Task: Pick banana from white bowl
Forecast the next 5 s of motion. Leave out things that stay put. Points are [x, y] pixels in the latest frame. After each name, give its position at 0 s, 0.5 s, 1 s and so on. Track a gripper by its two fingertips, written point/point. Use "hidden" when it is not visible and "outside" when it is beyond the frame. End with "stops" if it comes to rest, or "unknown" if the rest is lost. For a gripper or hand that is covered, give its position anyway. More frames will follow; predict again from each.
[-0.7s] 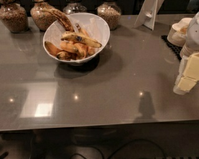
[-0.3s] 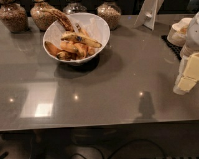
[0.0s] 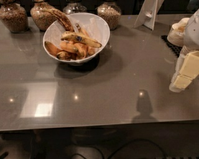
robot gripper with cream fingers: [174, 89]/[174, 28] [152, 72]/[157, 21] [130, 56]/[138, 13] [116, 46]/[124, 7] [112, 45]/[119, 7] [101, 44]/[103, 15] [94, 44]/[94, 23] [90, 44]/[89, 28] [87, 45]/[86, 29] [85, 45]/[84, 31] [84, 45]/[84, 34]

